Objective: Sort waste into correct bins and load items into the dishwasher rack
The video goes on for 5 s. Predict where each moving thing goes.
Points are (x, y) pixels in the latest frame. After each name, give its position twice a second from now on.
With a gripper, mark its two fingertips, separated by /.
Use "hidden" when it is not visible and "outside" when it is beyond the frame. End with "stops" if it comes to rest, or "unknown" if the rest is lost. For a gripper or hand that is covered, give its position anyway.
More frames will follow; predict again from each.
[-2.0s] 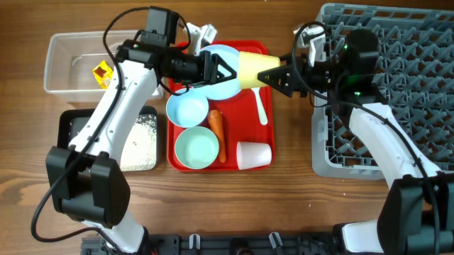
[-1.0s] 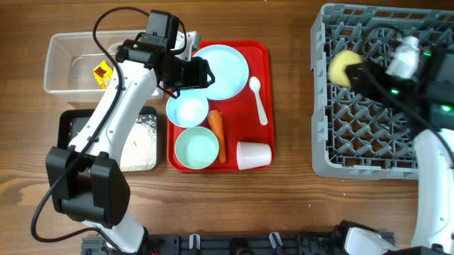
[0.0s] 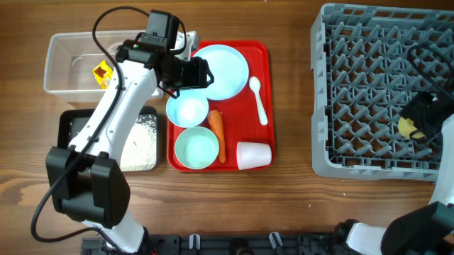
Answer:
yellow cup: (411, 126) (403, 131) (399, 133) (402, 132) (402, 132) (402, 132) (402, 132) (402, 132) (402, 132) (402, 132) hidden
pale pink cup: (253, 155) (253, 155) (253, 155) (253, 155) (253, 155) (253, 155) (254, 153) (248, 132) (242, 108) (235, 83) (240, 79)
robot's left gripper: (196, 81)/(213, 79) (196, 81)/(213, 80) (195, 82)/(213, 81) (194, 83)/(213, 81) (188, 104)/(209, 103) (234, 143)/(252, 147) (244, 145)/(260, 146) (261, 145)/(261, 145) (243, 92)/(243, 92) (228, 75)/(228, 75) (249, 84)/(249, 84)
robot's right gripper: (410, 114)/(432, 130) (400, 120)/(421, 135) (393, 121)/(418, 139) (425, 84)/outside (405, 94)/(444, 111) (395, 98)/(432, 113) (395, 98)/(433, 113) (395, 98)/(432, 113) (385, 93)/(420, 104) (325, 87)/(335, 78) (275, 86)/(283, 75)

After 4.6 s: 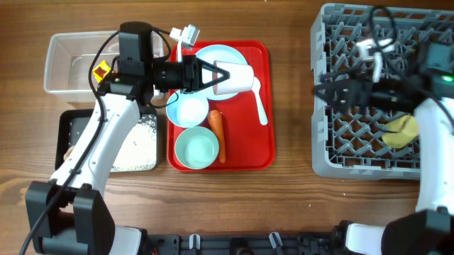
pale pink cup: (233, 78) (242, 79) (250, 81) (253, 82) (255, 84) (262, 87) (266, 88) (265, 85) (267, 81) (266, 82) (278, 73)
robot's left gripper: (228, 75)/(229, 75) (249, 84)/(249, 84) (248, 80)/(248, 80) (249, 82)/(249, 82) (249, 83)/(249, 83) (250, 83)/(250, 83) (260, 89)/(260, 89) (262, 90)/(262, 90) (261, 83)/(261, 83) (260, 84)/(261, 85) (244, 73)/(247, 73)
robot's right gripper: (309, 91)/(316, 79) (273, 85)/(283, 75) (265, 84)/(282, 77) (351, 84)/(389, 103) (302, 81)/(323, 90) (300, 90)/(296, 88) (283, 93)/(279, 84) (281, 90)/(276, 77) (270, 93)/(266, 82) (269, 90)/(267, 81) (274, 77)/(280, 71)

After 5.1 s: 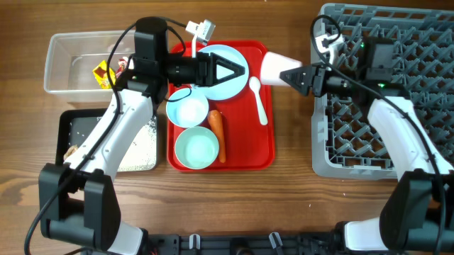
pale pink cup: (281, 70) (360, 87) (440, 105) (449, 124) (441, 131) (445, 131) (451, 123) (452, 115) stops
robot's left gripper: (240, 72)/(244, 71) (200, 93)/(224, 78) (191, 91)/(217, 76) stops
robot's right gripper: (281, 75)/(290, 73) (339, 59)/(362, 62) (443, 95)/outside outside (443, 119)/outside (449, 115)/outside outside outside outside outside outside

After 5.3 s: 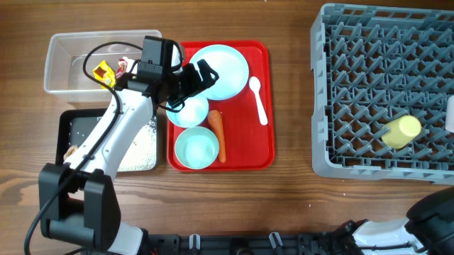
pale pink cup: (452, 115) (445, 128) (440, 134) (439, 135) hidden (439, 135) stops
mint green bowl: (196, 147) (196, 147) (196, 147) (196, 147) (196, 147) (196, 147) (195, 146) (193, 145) (217, 116) (259, 62) hidden
orange carrot: (218, 135) (218, 135) (218, 135) (218, 135) (218, 135) (218, 135) (218, 135) (218, 135) (228, 135) (248, 135) (253, 135)
robot's left gripper: (191, 91)/(217, 76) (191, 91)/(217, 76) (191, 91)/(217, 76) (191, 91)/(217, 76) (191, 89)/(217, 74) (174, 85)/(200, 69) (142, 86)/(164, 65) stops
robot's right gripper: outside outside outside (433, 89)/(446, 112) (335, 81)/(362, 88) (273, 96)/(302, 92) (207, 133)/(224, 127) (211, 139)/(214, 138) (223, 126)/(223, 125) (353, 29)/(353, 29) outside

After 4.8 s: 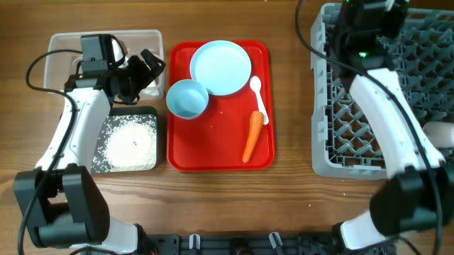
mint green bowl: hidden (369, 14) (363, 20) (355, 23) (338, 37) (334, 36) (333, 36) (333, 36) (333, 36) (333, 36) hidden
light blue bowl: (187, 99) (187, 99) (187, 99) (187, 99) (187, 99) (187, 99) (187, 99) (187, 99) (189, 100) (226, 84) (316, 42)
light blue plate: (221, 68) (221, 68) (221, 68) (221, 68) (221, 68) (221, 68) (221, 68) (221, 68) (221, 68) (224, 68) (232, 68)
robot's right gripper: outside (373, 3)/(373, 3) (369, 13)/(369, 13) (357, 20)/(357, 20) (323, 33)/(346, 16) (292, 15)/(315, 8) (238, 69)/(264, 52) (202, 90)/(220, 92) (202, 106)/(214, 108) (212, 102)/(213, 102) (352, 44)/(352, 44)

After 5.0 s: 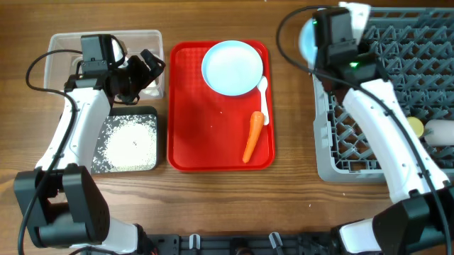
light blue bowl: (316, 42) (381, 57) (359, 62) (366, 62) (372, 63) (357, 70) (342, 77) stops
robot's right gripper: (352, 44)/(352, 44) (388, 51)/(388, 51) (366, 54)/(366, 54) (372, 54)/(373, 54) (379, 56)/(379, 56) (368, 63)/(374, 61) (327, 74)/(355, 55) (294, 62)/(328, 46) (229, 67)/(252, 63) (244, 89)/(252, 91) (250, 91)/(254, 92)

